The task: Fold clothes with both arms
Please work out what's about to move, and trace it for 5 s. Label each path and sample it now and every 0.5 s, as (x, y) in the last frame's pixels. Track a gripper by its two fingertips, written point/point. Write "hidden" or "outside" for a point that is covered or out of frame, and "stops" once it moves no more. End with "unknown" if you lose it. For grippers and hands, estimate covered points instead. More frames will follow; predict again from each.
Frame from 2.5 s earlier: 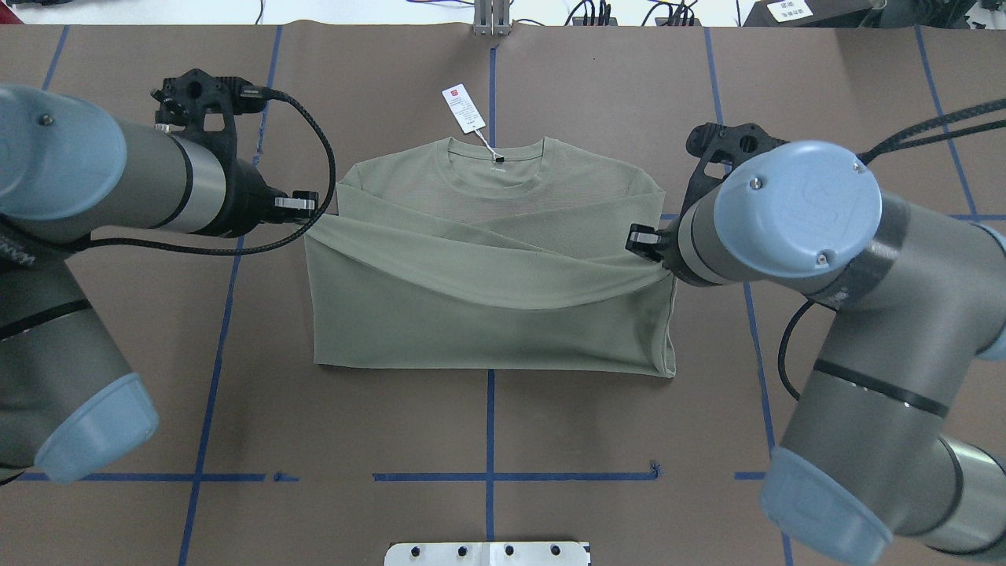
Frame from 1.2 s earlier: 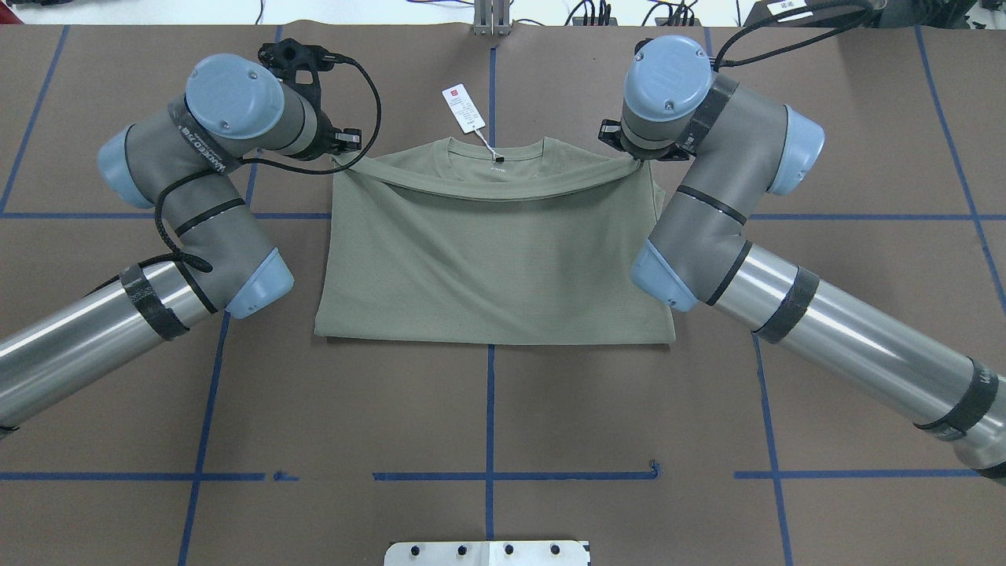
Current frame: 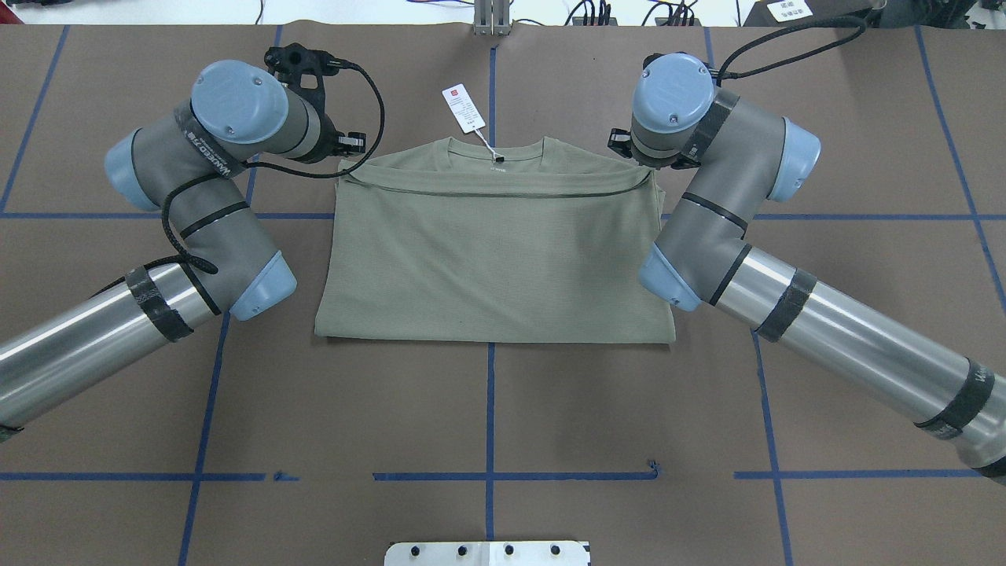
olive green shirt: (495, 248) (495, 248) (495, 248) (495, 248) (495, 248) (495, 248) (495, 248) (476, 254) (437, 253) (412, 224) (392, 203)
robot's left gripper: (336, 149)/(344, 150) (305, 150)/(360, 160) (314, 245)/(364, 243) (321, 292)/(363, 287) (315, 304)/(357, 300) (330, 315)/(360, 313) (337, 319)/(354, 318) (304, 324)/(305, 325) (239, 241)/(240, 241) (243, 132)/(244, 133) (260, 94)/(263, 94)
robot's right gripper: (645, 160)/(656, 162) (626, 152)/(680, 161) (625, 153)/(683, 163) (625, 155)/(683, 165) (623, 158)/(681, 169) (622, 160)/(680, 170) (622, 162)/(680, 172) (621, 163)/(679, 173) (620, 165)/(678, 174) (617, 165)/(675, 174) (612, 165)/(670, 175)

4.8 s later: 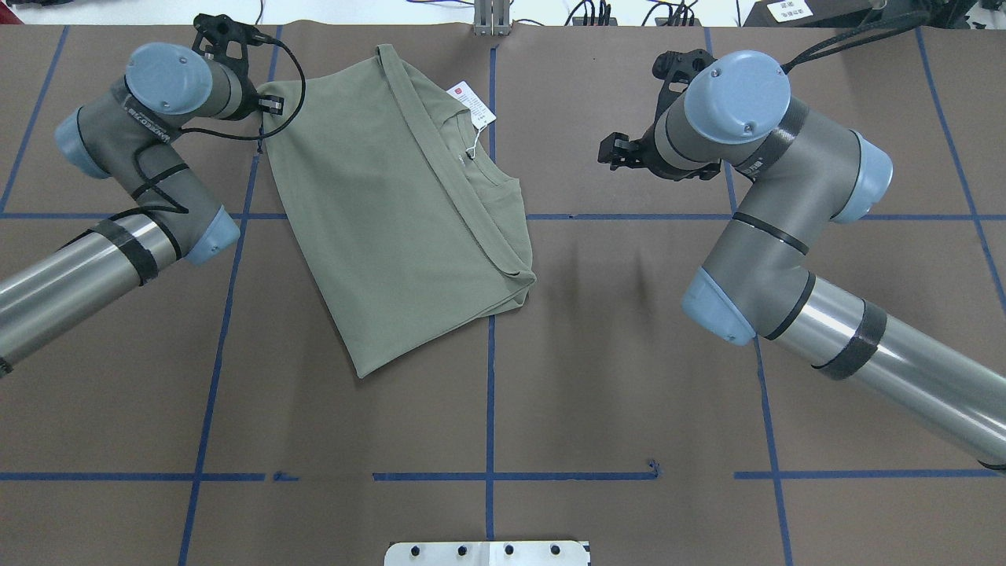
robot's left gripper: (260, 103)/(261, 104) (245, 77)/(270, 84) (211, 89)/(261, 104) (210, 102)/(259, 115) stops
robot's right gripper: (615, 164)/(673, 174) (592, 171)/(649, 184) (508, 167)/(548, 187) (485, 198)/(516, 212) (492, 208)/(517, 214) (500, 212)/(524, 217) (505, 213)/(520, 216) (504, 212)/(523, 216) (508, 213)/(520, 215) (515, 208)/(515, 208) (528, 213)/(529, 213)

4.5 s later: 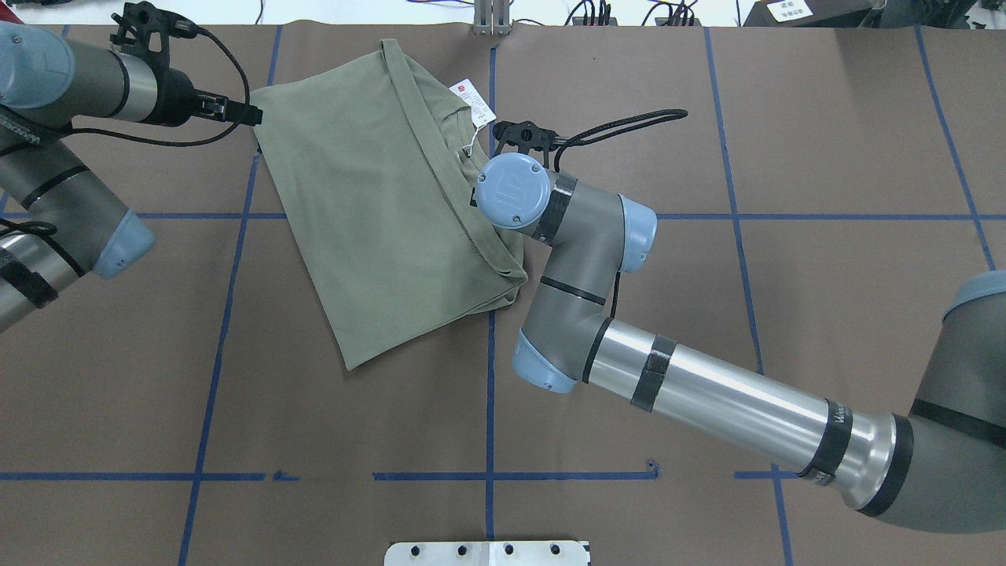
olive green shirt: (388, 201) (403, 208) (431, 227) (466, 252) (487, 266) stops
robot's right gripper: (514, 208)/(515, 208) (529, 214)/(530, 214) (561, 243)/(561, 243) (596, 304)/(596, 304) (596, 326)/(598, 327) (553, 313)/(603, 314) (536, 355)/(596, 339) (539, 387)/(588, 367) (553, 382)/(586, 367) (560, 382)/(575, 375) (560, 386)/(573, 380)

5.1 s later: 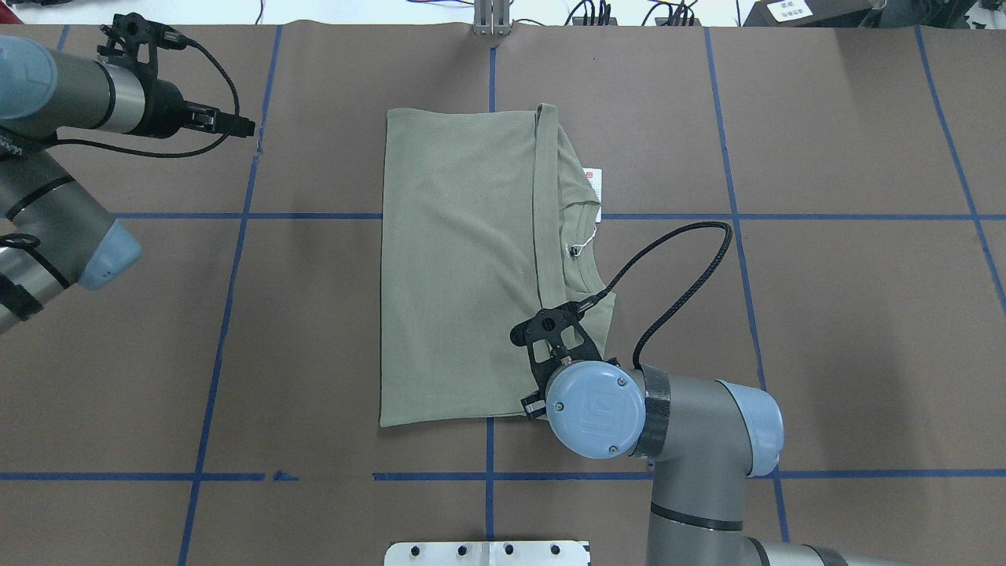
robot's right gripper: (561, 386)/(573, 380) (573, 379)/(574, 378) (600, 379)/(600, 379) (620, 382)/(620, 382) (628, 392)/(645, 389) (580, 331)/(639, 324) (557, 240)/(613, 231) (556, 219)/(610, 208) (560, 222)/(613, 210) (570, 221)/(622, 206) (625, 201)/(677, 183)

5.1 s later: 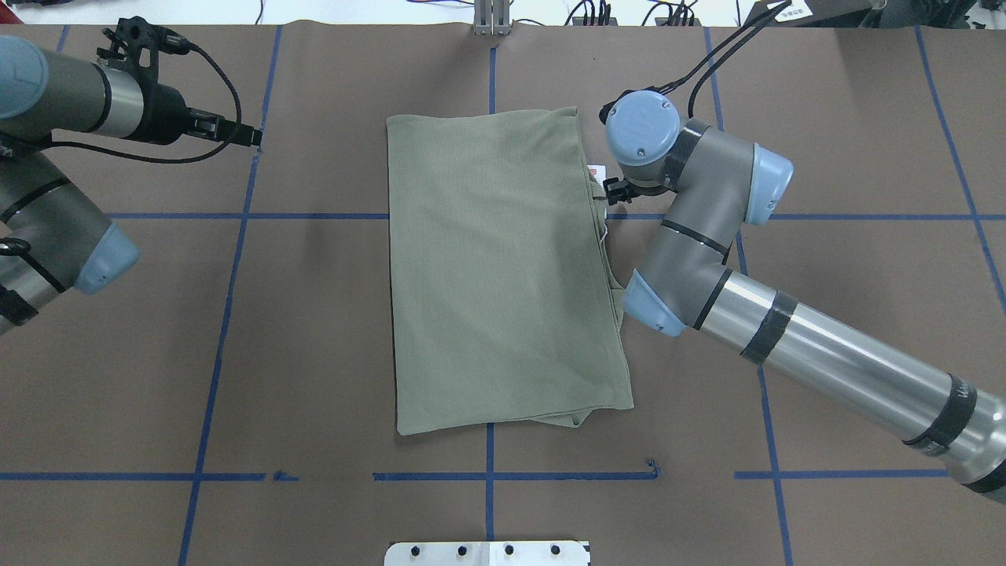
robot's left gripper: (213, 124)/(260, 138) (231, 128)/(280, 132) (301, 225)/(350, 215) (359, 341)/(404, 315) (383, 396)/(417, 370) (386, 416)/(421, 390) (392, 433)/(428, 408) (395, 436)/(431, 412) stops
robot's right gripper: (630, 196)/(683, 177) (626, 167)/(685, 158) (649, 186)/(702, 204) (679, 199)/(726, 229) (666, 212)/(711, 245) stops

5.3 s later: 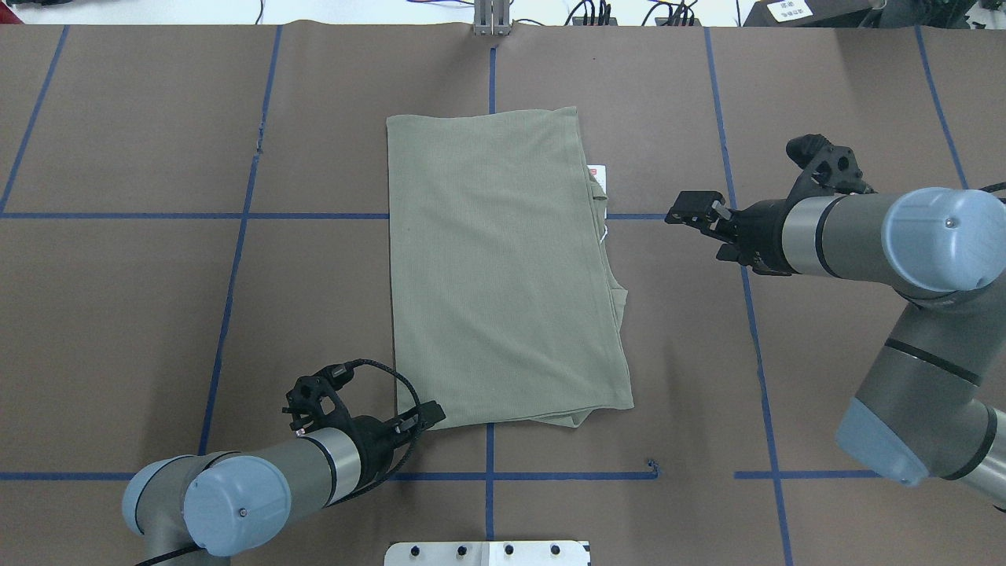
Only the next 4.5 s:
robot's left gripper: (408, 430)/(442, 411) (431, 413)/(432, 413) (431, 400)/(432, 399) stops
robot's right gripper: (670, 216)/(717, 250) (655, 231)/(701, 264) (591, 330)/(642, 367) (569, 376)/(620, 410) (570, 375)/(615, 405) (574, 372)/(618, 401) (573, 372)/(615, 402) (572, 378)/(591, 393) (573, 374)/(577, 377) (574, 373)/(578, 376)

